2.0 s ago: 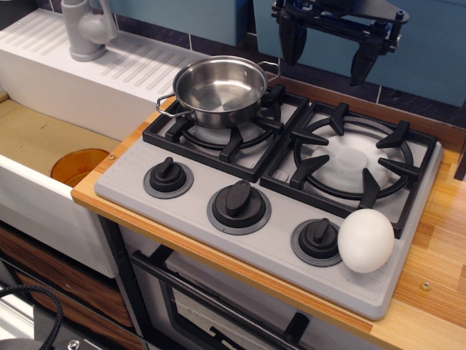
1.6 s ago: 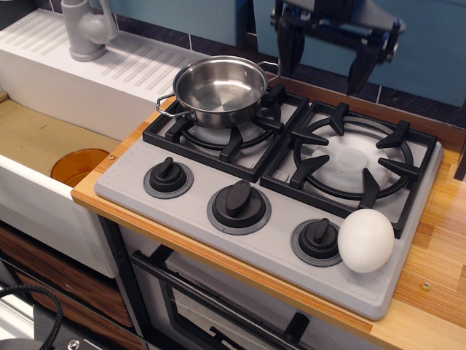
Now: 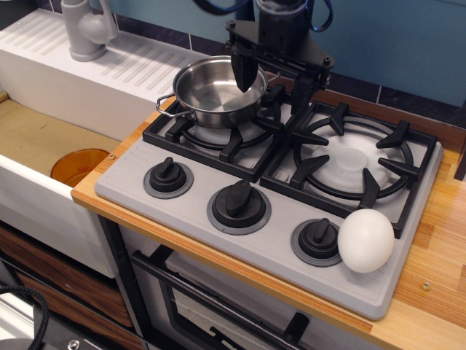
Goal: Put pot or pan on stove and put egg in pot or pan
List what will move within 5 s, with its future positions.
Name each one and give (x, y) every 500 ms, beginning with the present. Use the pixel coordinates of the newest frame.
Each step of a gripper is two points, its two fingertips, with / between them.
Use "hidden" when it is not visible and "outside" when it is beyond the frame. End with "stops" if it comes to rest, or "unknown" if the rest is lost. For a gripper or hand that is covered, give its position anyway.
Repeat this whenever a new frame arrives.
steel pot with two handles: (219, 93) (219, 93) (219, 93) (230, 106) (248, 113) (275, 108) (325, 98) (345, 119) (355, 134) (353, 144) (352, 147)
black robot gripper: (243, 92)/(294, 114) (247, 102)/(292, 127) (242, 104)/(288, 131) (261, 118)/(284, 133) (285, 125)/(295, 134) (315, 121)/(329, 132) (368, 114)/(384, 125) (386, 137)/(400, 146) (389, 147)/(415, 159) (373, 141)/(428, 166) (366, 134)/(430, 164)

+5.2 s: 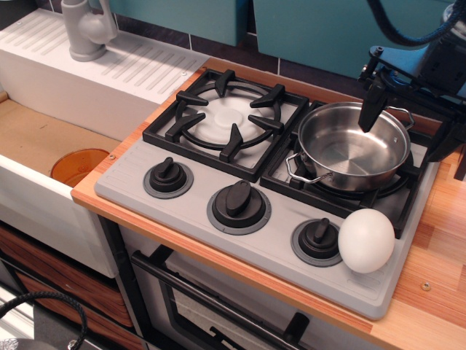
white egg: (366, 241) (366, 241) (366, 241) (366, 241) (366, 241) (370, 243) (377, 246) (391, 229) (404, 212) (400, 194) (383, 176)
black robot gripper: (365, 132)/(430, 162) (353, 143)/(419, 171) (361, 182)/(430, 212) (342, 208)/(410, 236) (339, 221)/(406, 248) (339, 233)/(404, 258) (342, 241)/(404, 265) (352, 226)/(418, 249) (362, 210)/(431, 234) (359, 193)/(428, 217) (347, 174)/(414, 198)

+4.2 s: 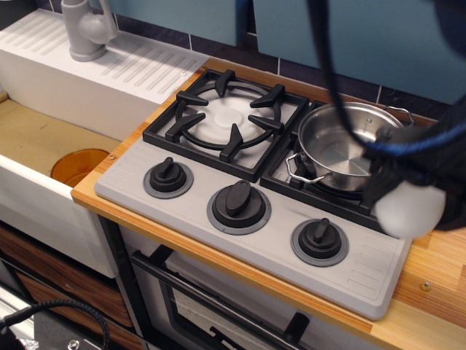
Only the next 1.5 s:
white egg: (410, 205) (393, 187) (376, 169) (359, 151)
black robot gripper: (366, 204)/(437, 228) (354, 185)/(423, 209) (343, 166)/(409, 190) (331, 147)/(395, 171)

